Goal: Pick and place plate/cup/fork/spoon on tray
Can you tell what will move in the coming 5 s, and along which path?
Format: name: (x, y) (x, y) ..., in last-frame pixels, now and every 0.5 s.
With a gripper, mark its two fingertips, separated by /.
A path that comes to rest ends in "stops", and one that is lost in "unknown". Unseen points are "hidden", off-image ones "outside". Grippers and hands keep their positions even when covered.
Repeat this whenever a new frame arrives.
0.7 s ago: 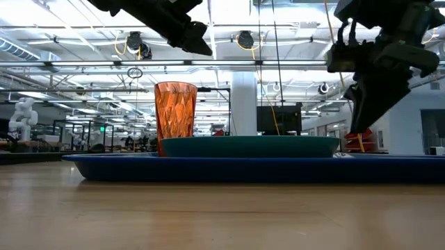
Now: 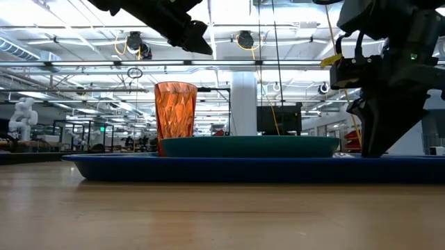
robot's left gripper: (208, 50)/(212, 52) (208, 50)/(212, 52) (208, 50)/(212, 52) (208, 49)/(212, 51) (218, 34)/(220, 34) (162, 6)/(161, 3) (131, 24)/(130, 24) (118, 39)/(118, 39) (116, 47)/(116, 47) (109, 62)/(109, 62) (107, 63)/(107, 63)
robot's right gripper: (370, 155)/(365, 156) (374, 163)/(369, 163) (372, 165)/(367, 164) (370, 135)/(365, 136) (360, 88)/(356, 91) (362, 31)/(357, 37) (357, 33)/(351, 40) (353, 51)/(351, 53) (352, 69)/(352, 69) (352, 72)/(352, 72) (352, 78)/(352, 78)

